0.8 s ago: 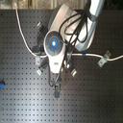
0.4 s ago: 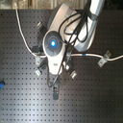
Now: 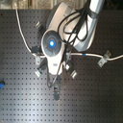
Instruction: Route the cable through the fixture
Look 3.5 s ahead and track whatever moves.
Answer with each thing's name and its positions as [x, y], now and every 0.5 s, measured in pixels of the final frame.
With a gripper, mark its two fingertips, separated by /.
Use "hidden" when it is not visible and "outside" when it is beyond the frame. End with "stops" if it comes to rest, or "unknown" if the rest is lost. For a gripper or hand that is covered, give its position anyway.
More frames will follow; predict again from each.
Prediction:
white cable: [57, 55] [58, 52] [58, 52] [59, 53] stops
robot's right gripper: [57, 53]/[57, 52] [58, 49]/[58, 48] [58, 49]/[58, 48] [60, 54]/[60, 53] [60, 53]/[60, 52] [60, 53]/[60, 52] [60, 52]/[60, 51] [60, 51]/[60, 50]

